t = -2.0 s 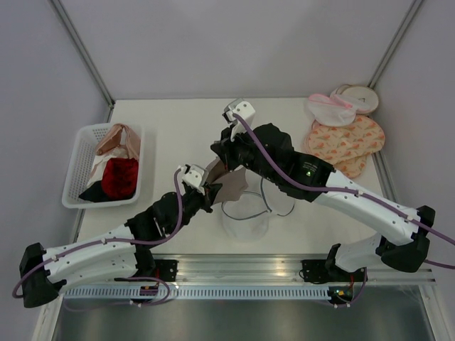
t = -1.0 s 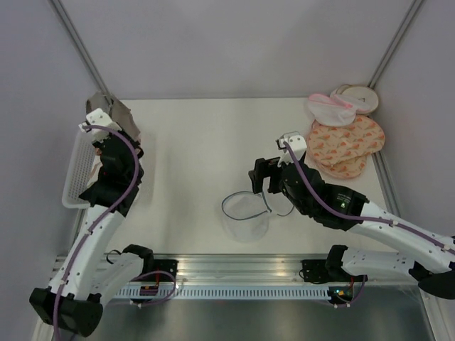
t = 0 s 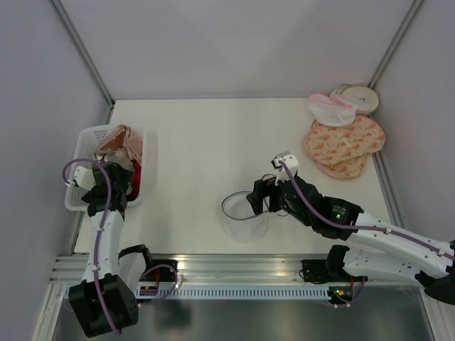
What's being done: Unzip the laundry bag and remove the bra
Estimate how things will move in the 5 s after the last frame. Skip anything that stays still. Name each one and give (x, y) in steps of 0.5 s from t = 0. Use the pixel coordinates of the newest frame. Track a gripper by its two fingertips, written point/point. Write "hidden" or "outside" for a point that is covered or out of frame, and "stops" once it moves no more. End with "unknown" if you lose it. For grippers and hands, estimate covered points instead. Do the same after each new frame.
taupe bra: (112, 168) (104, 163) (104, 171) (100, 180) stops
white mesh laundry bag with grey zipper: (255, 210) (255, 210) (251, 209) (251, 208) (249, 208) (249, 209) (251, 210) (242, 210) (231, 223) (231, 225) (248, 195)
robot's left gripper: (115, 195)/(123, 174) (118, 176)/(130, 156) (158, 186)/(170, 178) (167, 190)/(177, 184) (173, 190)/(183, 186) (179, 191)/(189, 187) (178, 190)/(189, 186) (178, 191)/(189, 187) stops
robot's right gripper: (248, 196)/(270, 187) (268, 191)/(293, 193) (274, 211)/(293, 223) (267, 202)/(280, 217) (271, 195)/(274, 199) (233, 167)/(247, 170) (252, 182)/(260, 182) (257, 176)/(257, 176) (239, 215)/(239, 215) (229, 215)/(229, 215) (265, 165)/(265, 165)

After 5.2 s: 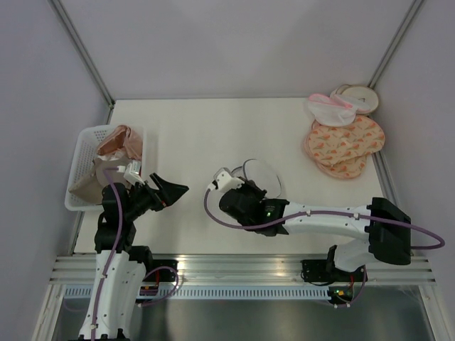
white mesh laundry bag with grey zipper: (255, 183) (249, 198) (244, 207) (246, 209) (247, 211) (248, 211) (251, 210) (254, 208) (262, 199) (274, 171) (303, 138)
robot's left gripper: (175, 192)/(187, 187) (176, 191)/(188, 187) (180, 191)/(191, 188) (180, 194)/(191, 190) (181, 195)/(192, 192) (181, 195)/(192, 192) stops
robot's right gripper: (251, 180)/(251, 180) (241, 211)/(245, 201) (237, 192)/(262, 178) (229, 208)/(254, 203) (218, 214)/(241, 210) (208, 211)/(232, 206) (218, 216)/(243, 210) (233, 218)/(257, 212) (246, 214)/(262, 210) (253, 207)/(253, 207) (318, 136)/(318, 136)

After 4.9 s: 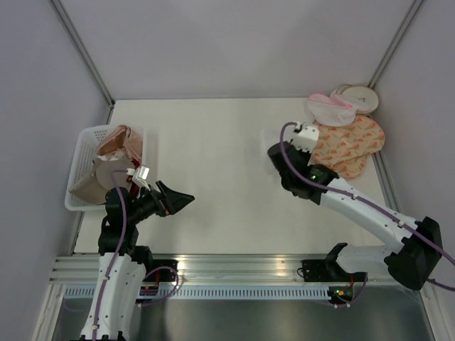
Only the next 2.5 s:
white mesh laundry bag with grey zipper: (282, 151) (364, 102) (366, 94) (355, 95) stops
robot's left gripper: (183, 198)/(193, 196) (184, 196)/(194, 193) (185, 193)/(195, 190) (185, 192)/(195, 188) (184, 188)/(194, 186) (181, 186)/(192, 187)
robot's right gripper: (293, 155)/(293, 155) (355, 102)/(355, 102) (368, 82)/(368, 82) (338, 97)/(347, 101) (330, 72)/(354, 81) (249, 168)/(270, 160)

